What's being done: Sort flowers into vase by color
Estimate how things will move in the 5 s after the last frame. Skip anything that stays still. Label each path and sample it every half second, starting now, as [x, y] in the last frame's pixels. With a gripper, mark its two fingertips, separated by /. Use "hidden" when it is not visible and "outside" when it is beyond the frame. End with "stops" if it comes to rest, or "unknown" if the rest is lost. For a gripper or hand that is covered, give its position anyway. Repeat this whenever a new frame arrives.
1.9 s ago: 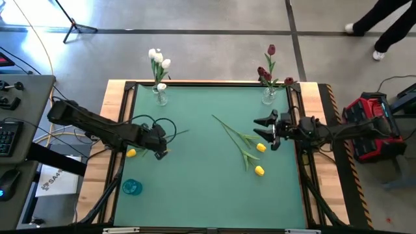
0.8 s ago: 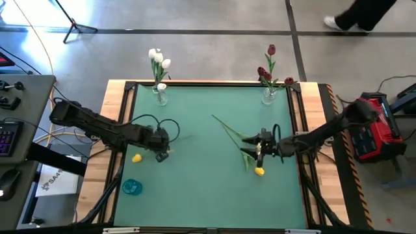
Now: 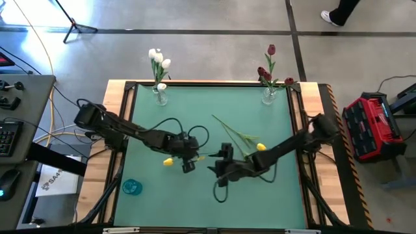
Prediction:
yellow tulip: [194, 157] [196, 157] [196, 152] [196, 137] [195, 133] [187, 139] [179, 144] [181, 145] [162, 141] [147, 142] [125, 166]
robot's left gripper: [195, 154]/[195, 154] [200, 158]/[200, 158] [199, 151]/[200, 153] [190, 139]/[192, 145] [186, 142]/[186, 148] [194, 145]/[194, 153] [191, 145]/[192, 149] [188, 144]/[188, 144] [166, 141]/[166, 142] [153, 145]/[153, 145] [136, 169]/[136, 169]
robot's right gripper: [209, 166]/[210, 156] [208, 158]/[209, 151] [210, 152]/[210, 152] [213, 142]/[213, 142] [205, 147]/[205, 147] [193, 152]/[193, 152] [194, 151]/[194, 151] [204, 155]/[207, 149] [212, 151]/[217, 144] stops

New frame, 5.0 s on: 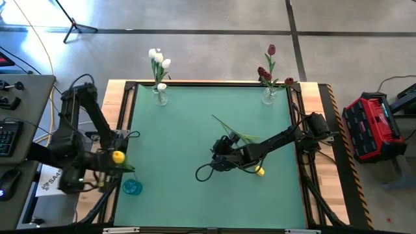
yellow tulip: [125, 166] [116, 161] [117, 166] [122, 169] [125, 170] [125, 165] [127, 166] [129, 167] [129, 166] [129, 167] [132, 169]
yellow tulip: [240, 135] [240, 135] [240, 135] [240, 135] [240, 135] [240, 135] [240, 135] [240, 135] [240, 135] [239, 137] [226, 146]
robot's left gripper: [136, 169]/[136, 169] [123, 165]/[123, 165] [124, 167]/[124, 167] [126, 171]/[126, 173] [122, 169]/[122, 176] [117, 167]/[119, 173] [121, 157]/[122, 161] [130, 135]/[129, 140] [135, 131]/[135, 137] [140, 129]/[140, 134] [147, 132]/[148, 137]
robot's right gripper: [211, 149]/[216, 142] [207, 149]/[213, 142] [207, 149]/[213, 142] [207, 153]/[212, 146] [212, 158]/[216, 150] [219, 155]/[223, 147] [244, 139]/[249, 132] [238, 135]/[241, 129] [239, 138]/[242, 132] [240, 136]/[241, 135] [226, 151]/[226, 151]

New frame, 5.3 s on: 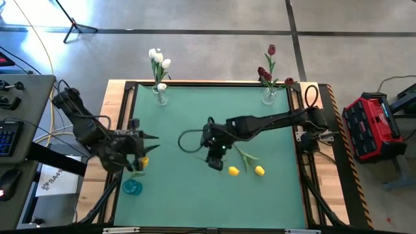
yellow tulip: [209, 159] [205, 155] [197, 152] [210, 146] [208, 150] [193, 150] [184, 141] [177, 130] [170, 119] [160, 112] [141, 123]
robot's left gripper: [159, 138]/[159, 144] [159, 121]/[161, 126] [154, 125]/[155, 132] [170, 140]/[171, 146] [173, 139]/[174, 145] [181, 138]/[181, 143] [182, 135]/[182, 139] [182, 135]/[182, 136] [180, 133]/[180, 133] [154, 105]/[154, 105] [145, 123]/[145, 123]
robot's right gripper: [208, 160]/[208, 160] [202, 152]/[202, 152] [201, 157]/[201, 157] [206, 147]/[206, 147] [203, 161]/[203, 161] [188, 145]/[188, 145] [185, 141]/[185, 141] [183, 142]/[183, 142] [183, 140]/[182, 137] [197, 115]/[199, 106] [204, 132]/[207, 124]

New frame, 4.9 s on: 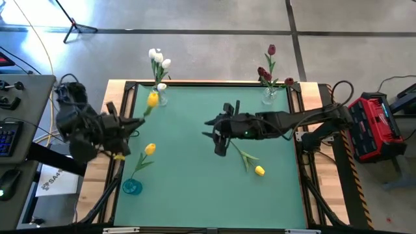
yellow tulip: [143, 117] [135, 145] [134, 155] [132, 165] [131, 173] [131, 174] [140, 181] [139, 184] [137, 187] stops
yellow tulip: [244, 153] [244, 153] [244, 153] [244, 153] [244, 153] [244, 153] [244, 153] [244, 153] [243, 153] [240, 153] [226, 152]
robot's left gripper: [145, 118]/[145, 118] [140, 144]/[140, 144] [136, 162]/[136, 162] [128, 175]/[128, 175] [133, 175]/[133, 175] [133, 177]/[133, 177] [135, 179]/[133, 184] [130, 170]/[127, 179] [125, 150]/[122, 160] [134, 141]/[132, 150] [142, 139]/[141, 149]
robot's right gripper: [203, 131]/[205, 123] [208, 136]/[211, 128] [209, 139]/[212, 132] [210, 137]/[213, 130] [210, 137]/[214, 130] [211, 137]/[214, 130] [211, 137]/[214, 130] [213, 141]/[216, 134] [238, 151]/[242, 146] [242, 154]/[245, 149] [241, 155]/[242, 154]

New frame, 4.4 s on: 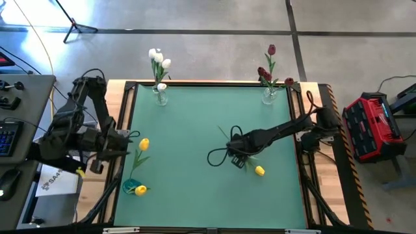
yellow tulip: [243, 153] [229, 153] [214, 152] [206, 148] [201, 143] [196, 146] [196, 146] [195, 144] [189, 137] [175, 126] [140, 108]
robot's left gripper: [132, 143]/[130, 153] [140, 136]/[139, 146] [156, 147]/[156, 156] [167, 141]/[168, 148] [182, 136]/[182, 141] [195, 135]/[193, 137] [195, 135]/[194, 137] [194, 131]/[193, 132] [190, 128]/[190, 128] [182, 123]/[182, 123] [150, 112]/[150, 112]
robot's right gripper: [240, 154]/[244, 149] [242, 155]/[243, 153] [219, 159]/[219, 159] [202, 141]/[202, 141] [200, 136]/[200, 136] [194, 143]/[194, 143] [194, 144]/[194, 144] [194, 144]/[194, 144] [196, 147]/[195, 143] [231, 158]/[220, 142] [230, 158]/[226, 142]

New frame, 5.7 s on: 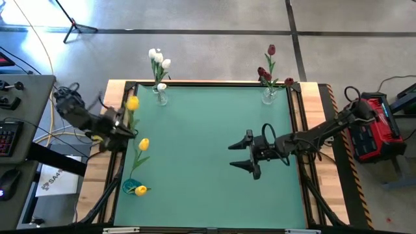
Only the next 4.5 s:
yellow tulip: [138, 161] [138, 161] [138, 161] [138, 161] [137, 161] [140, 157] [131, 160] [130, 161] [129, 166] [131, 170]
yellow tulip: [137, 190] [137, 190] [137, 190] [137, 190] [138, 189] [143, 184] [131, 191] [129, 193] [126, 189] [131, 188]
yellow tulip: [133, 122] [120, 134] [108, 147] [110, 158] [123, 163] [125, 164] [125, 166] [127, 164] [117, 171] [115, 175]
robot's left gripper: [136, 135]/[136, 135] [138, 141]/[138, 141] [113, 162]/[113, 162] [121, 173]/[121, 173] [123, 174]/[123, 174] [131, 174]/[131, 174] [125, 172]/[125, 172] [129, 174]/[128, 174] [119, 180]/[113, 182] [118, 180]/[112, 182]

